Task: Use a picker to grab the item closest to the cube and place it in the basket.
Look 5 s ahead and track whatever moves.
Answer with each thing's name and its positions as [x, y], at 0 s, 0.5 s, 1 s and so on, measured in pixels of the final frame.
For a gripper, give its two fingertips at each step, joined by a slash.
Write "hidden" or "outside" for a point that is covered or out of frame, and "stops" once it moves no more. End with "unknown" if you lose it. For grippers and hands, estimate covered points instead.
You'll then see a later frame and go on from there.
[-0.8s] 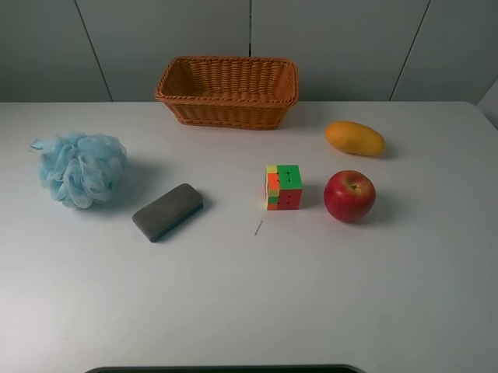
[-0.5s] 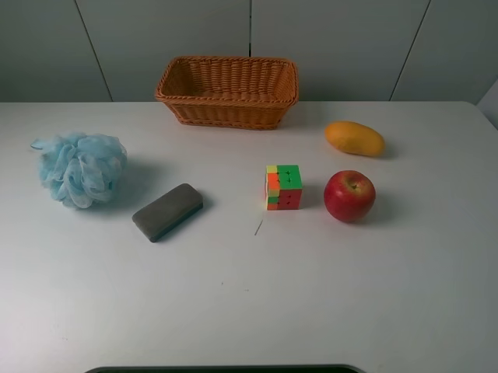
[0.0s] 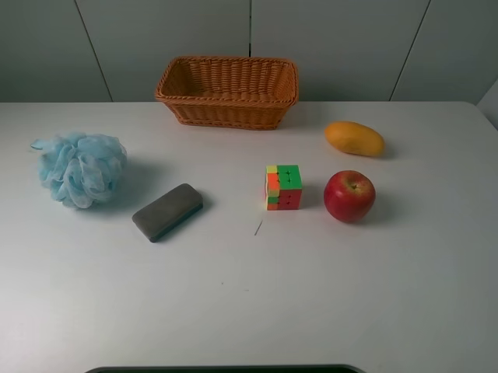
red apple: [349, 197] [349, 197] [349, 197] [349, 197] [349, 197] [349, 177] [349, 157] [349, 138] [305, 65] [255, 31] [248, 63]
black robot gripper: outside [494, 91]/[490, 73] [368, 161]/[361, 148] [349, 191]/[348, 169] [340, 206]/[342, 180] [339, 189]/[342, 162] [338, 172]/[342, 144] [338, 155]/[342, 126] [292, 78]/[296, 55] [242, 42]/[245, 22] [234, 63]/[236, 44]

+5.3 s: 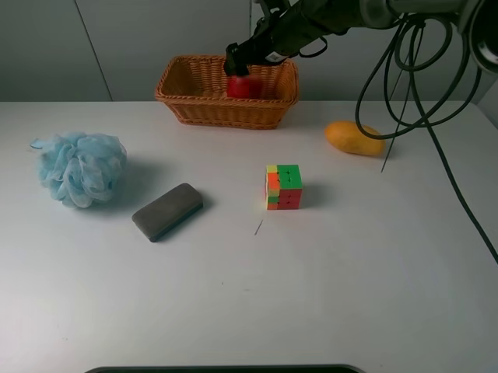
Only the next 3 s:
red apple: [244, 84] [235, 90] stops

